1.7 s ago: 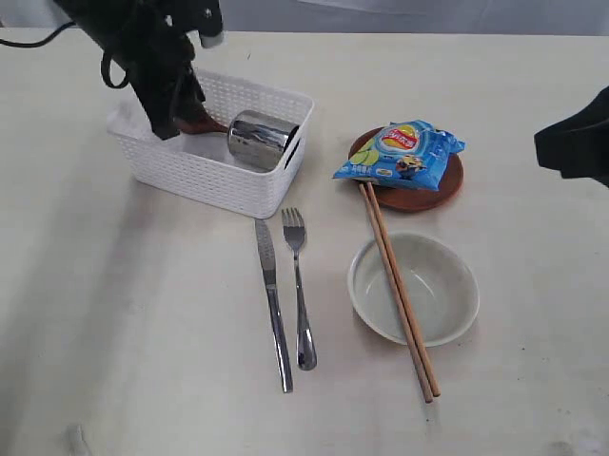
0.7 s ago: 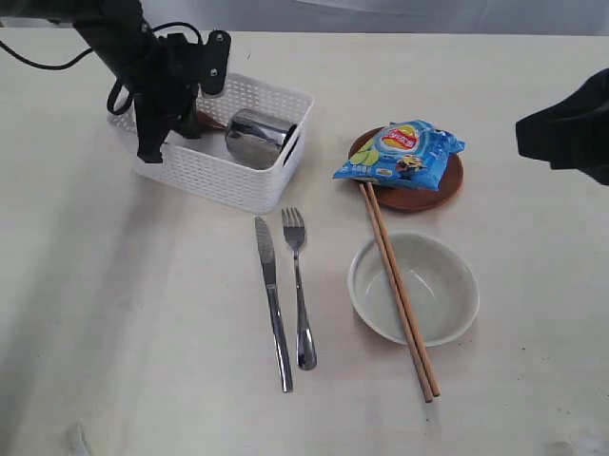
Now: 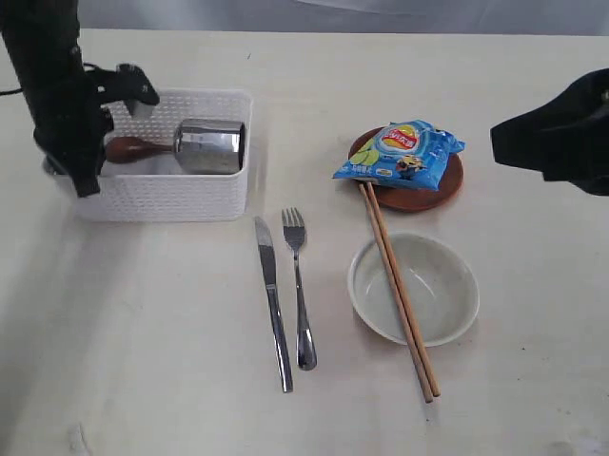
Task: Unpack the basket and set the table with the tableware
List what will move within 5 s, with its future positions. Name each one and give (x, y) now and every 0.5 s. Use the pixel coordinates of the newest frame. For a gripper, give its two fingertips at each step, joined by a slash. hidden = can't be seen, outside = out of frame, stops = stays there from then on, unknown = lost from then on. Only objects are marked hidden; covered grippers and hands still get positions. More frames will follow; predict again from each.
white plastic basket: (155, 155) (140, 191) (128, 219) stops
steel cup: (209, 146) (189, 166) (173, 182) (174, 183) (175, 186) (175, 186) (183, 126) (253, 66) (291, 88) (280, 111) (340, 169)
dark wooden spoon: (164, 149) (135, 190) (112, 223) stops
wooden chopstick: (402, 289) (402, 289) (402, 289) (402, 289) (402, 289) (402, 289) (402, 289) (402, 289) (402, 289) (402, 289) (444, 308)
robot's left gripper: (93, 195)/(93, 195) (85, 280)/(85, 280) (114, 202)/(121, 212) (158, 143)/(190, 189) (157, 163)/(190, 203) (161, 174)/(192, 208) (155, 106)/(193, 143) (223, 48)/(263, 79) (271, 69)/(305, 100) (255, 112)/(287, 147) (265, 156)/(265, 156)
robot's right gripper: (493, 145)/(538, 132) (470, 154)/(513, 139) (470, 166)/(513, 150) (470, 166)/(513, 150) (470, 167)/(513, 151) (470, 168)/(513, 152) (472, 175)/(514, 158) (429, 158)/(461, 154) (360, 132)/(360, 132) (328, 95)/(329, 95) (337, 96)/(338, 96)

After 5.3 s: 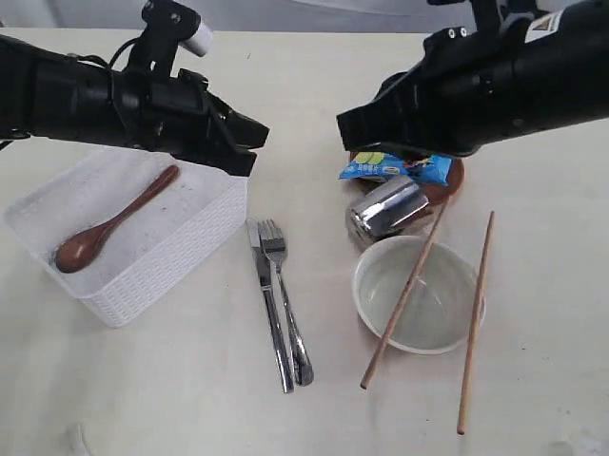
steel cup: (388, 209) (413, 226) (413, 226) (413, 226) (407, 217) (379, 170) (352, 123) (322, 94) (294, 132) (291, 149) (285, 146)
wooden chopstick: (406, 293) (418, 299) stops
wooden chopstick: (476, 323) (489, 359) stops
robot's left gripper: (266, 134)/(266, 134) (281, 140)/(281, 140) (283, 150)/(283, 150) (279, 163)/(279, 163) (277, 163)/(277, 163) (276, 162)/(276, 162) (266, 156)/(266, 156) (162, 143)/(162, 143) (144, 139)/(144, 139) stops
robot's right gripper: (348, 135)/(358, 132) (560, 189)/(596, 191) (475, 153)/(505, 159) (451, 199)/(489, 212) (421, 198)/(452, 210) (403, 211)/(420, 217) (367, 162)/(370, 163) (291, 108)/(296, 107) (270, 144)/(274, 143) (252, 158)/(275, 152) (251, 68)/(297, 56)

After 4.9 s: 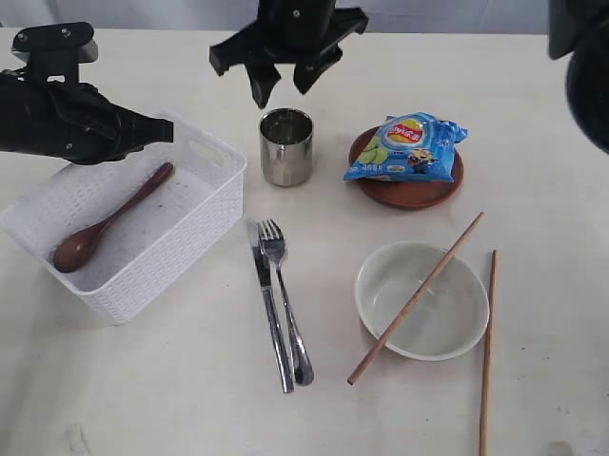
wooden chopstick: (416, 298) (416, 298) (416, 298) (419, 268) (423, 238) (403, 237) (415, 268) (414, 267) (411, 266) (405, 251) (405, 251)
wooden chopstick: (487, 359) (487, 359) (487, 359) (487, 359) (487, 359) (487, 359) (487, 359) (487, 359) (487, 359) (495, 333) (469, 279)
white bowl: (422, 300) (422, 300) (422, 300) (419, 293) (416, 286) (416, 285) (416, 285) (416, 285) (408, 279) stops
robot's left gripper: (145, 139)/(145, 139) (146, 140)/(146, 140) (146, 140)/(146, 140) (150, 141)/(150, 141) (148, 140)/(148, 140) (147, 140)/(147, 140) (151, 141)/(151, 141) (156, 143)/(156, 143) (159, 144)/(159, 144) (205, 131)/(205, 131) (291, 160)/(291, 160)
robot's right gripper: (253, 99)/(296, 86) (450, 105)/(504, 105) (513, 311)/(570, 323) (491, 345)/(545, 357) (469, 274)/(511, 285) (486, 207)/(530, 213) (504, 326)/(550, 335) (497, 364)/(546, 369) (467, 359)/(511, 365) (489, 335)/(496, 335) (458, 270)/(465, 271)

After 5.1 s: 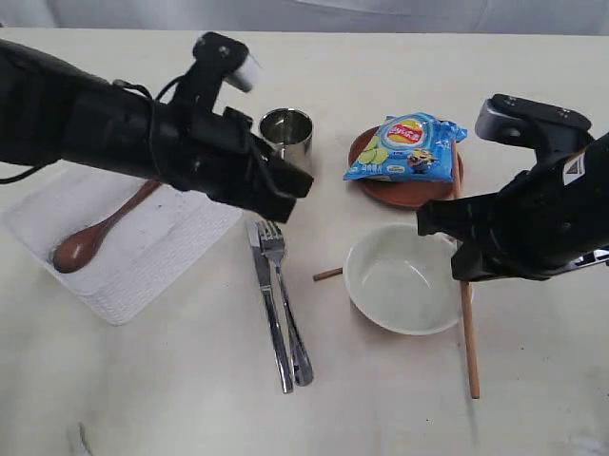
wooden chopstick: (464, 269) (460, 253) (446, 242) (431, 258) (436, 267) (451, 269) (454, 279) stops
white bowl: (408, 279) (408, 279) (408, 279) (411, 279) (422, 283) (432, 287) stops
robot's left gripper: (308, 182)/(308, 182) (312, 253)/(312, 253) (332, 286)/(332, 286) (342, 267)/(342, 267) (365, 268)/(365, 268) (362, 244)/(362, 244) (348, 168)/(348, 168) (225, 150)/(225, 150) (139, 180)/(166, 200) (125, 203)/(151, 225) (139, 209)/(143, 212)
robot's right gripper: (458, 270)/(465, 271) (454, 258)/(460, 259) (441, 262)/(448, 262) (430, 260)/(436, 260) (419, 269)/(425, 269) (452, 268)/(459, 268) (449, 280)/(458, 280) (427, 232)/(468, 232) (432, 191)/(474, 189) (432, 191)/(473, 187) (431, 188)/(472, 184)

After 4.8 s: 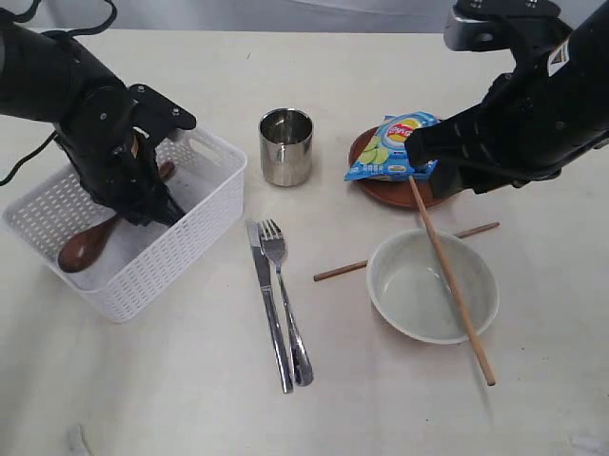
dark wooden spoon: (111, 220) (120, 228) (121, 157) (311, 211) (335, 269) (329, 279) stops
wooden chopstick: (451, 280) (451, 280) (451, 280) (451, 280) (451, 280) (451, 280) (451, 280) (451, 280) (451, 280) (450, 280) (462, 252)
robot's left gripper: (130, 204)/(152, 221) (142, 211)/(145, 214) (136, 141)/(140, 144) (241, 67)/(241, 67) (261, 56)/(261, 56) (144, 61)/(144, 61) outside outside stops
robot's right gripper: (431, 190)/(472, 186) (429, 185)/(470, 180) (429, 185)/(470, 180) (445, 153)/(487, 148) (468, 135)/(509, 138) (367, 260)/(415, 249) (270, 287)/(316, 281) (285, 306)/(328, 299) (399, 217)/(444, 210) (414, 263)/(454, 255) (427, 258)/(434, 256)

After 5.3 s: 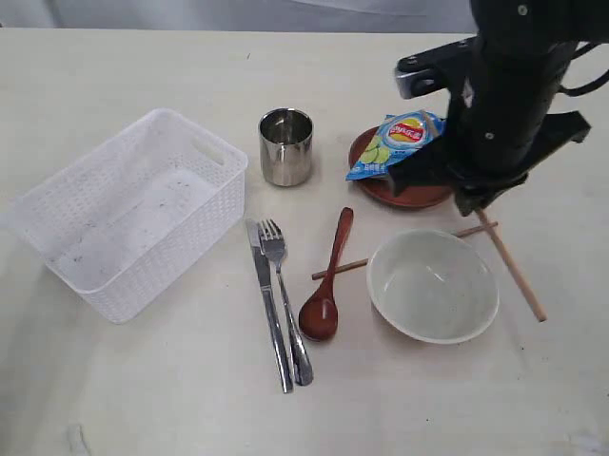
dark wooden spoon: (329, 279) (329, 279) (329, 279) (329, 279) (329, 279) (329, 279) (331, 277) (335, 268) (360, 255) (419, 263) (466, 269)
wooden chopstick: (481, 215) (570, 208) (544, 239) (540, 241) stops
robot's right gripper: (462, 209)/(470, 207) (556, 202)/(564, 202) (524, 234)/(545, 233) (485, 155)/(524, 155) (371, 216)/(376, 175) (337, 295)/(306, 259) (344, 309)/(311, 281) (318, 294)/(310, 288) (350, 233)/(342, 224) (453, 246)/(447, 236) (440, 280)/(435, 271)

